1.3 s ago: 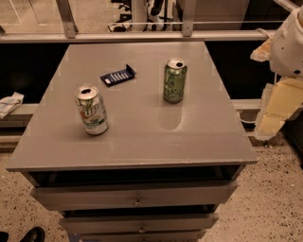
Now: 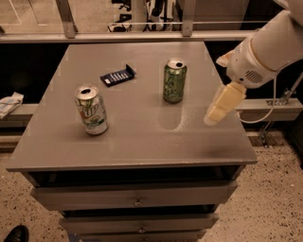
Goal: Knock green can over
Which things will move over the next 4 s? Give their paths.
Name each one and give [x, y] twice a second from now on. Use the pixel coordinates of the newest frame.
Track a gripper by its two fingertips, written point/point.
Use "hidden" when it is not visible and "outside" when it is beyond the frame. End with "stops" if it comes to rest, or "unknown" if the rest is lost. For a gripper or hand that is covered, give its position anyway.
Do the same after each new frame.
green can: [175, 81] [175, 81] [175, 81] [172, 81] [163, 81] [138, 91] [127, 95] stops
robot gripper: [208, 122]/[218, 62] [192, 114]/[205, 61] [176, 107]/[193, 61] [159, 106]/[179, 61] [140, 102]/[163, 57] [120, 101]/[144, 53] [117, 102]/[141, 54] [143, 100]/[161, 53] [173, 93]/[184, 45]

